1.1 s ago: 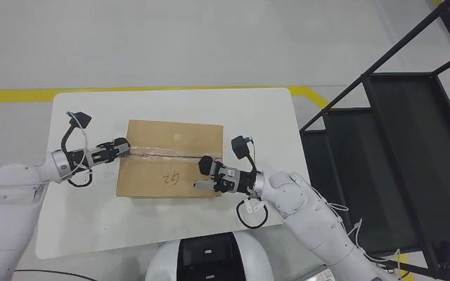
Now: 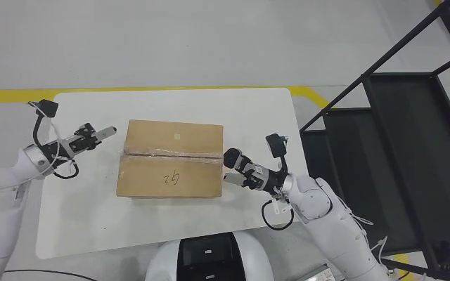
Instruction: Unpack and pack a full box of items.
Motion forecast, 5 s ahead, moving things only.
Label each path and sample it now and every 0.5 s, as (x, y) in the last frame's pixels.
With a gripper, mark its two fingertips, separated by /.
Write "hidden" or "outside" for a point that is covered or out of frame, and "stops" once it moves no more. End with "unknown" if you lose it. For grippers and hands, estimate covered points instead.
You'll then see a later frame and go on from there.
robot's left gripper: (100, 129)/(115, 130) (141, 136)/(133, 137) (140, 130)/(129, 128) (80, 122)/(53, 116) (70, 124)/(39, 118) (70, 124)/(39, 118) (70, 124)/(39, 118) (70, 124)/(40, 118) (49, 122)/(10, 112) (40, 127)/outside (34, 133)/outside
robot's right gripper: (225, 178)/(225, 154) (234, 192)/(223, 170) (226, 183)/(215, 168) (174, 168)/(180, 162) (156, 148)/(168, 152) (168, 148)/(178, 152) (195, 147)/(201, 154) (214, 141)/(212, 147) (155, 146)/(164, 153) (126, 148)/(142, 155) (104, 149)/(127, 156)

